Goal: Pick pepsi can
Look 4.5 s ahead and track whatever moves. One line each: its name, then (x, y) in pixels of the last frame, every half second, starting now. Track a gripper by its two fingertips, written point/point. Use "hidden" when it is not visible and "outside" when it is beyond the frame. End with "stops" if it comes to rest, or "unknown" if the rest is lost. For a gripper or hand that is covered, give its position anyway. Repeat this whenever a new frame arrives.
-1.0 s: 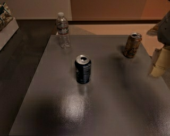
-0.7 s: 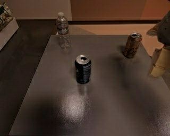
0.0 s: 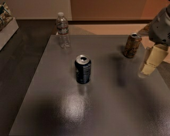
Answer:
dark blue pepsi can: (83, 69) (83, 69) (83, 69) (83, 69) (83, 69) (83, 69) (82, 67) (81, 65) (80, 58) (81, 39)
robot gripper: (142, 76)/(138, 34) (128, 77)/(125, 37) (114, 79)/(111, 40) (100, 80)/(97, 42) (91, 79)/(89, 44) (85, 78)/(84, 48) (81, 73)/(81, 57) (80, 71)/(80, 55) (79, 64)/(80, 48) (80, 47)/(81, 28)

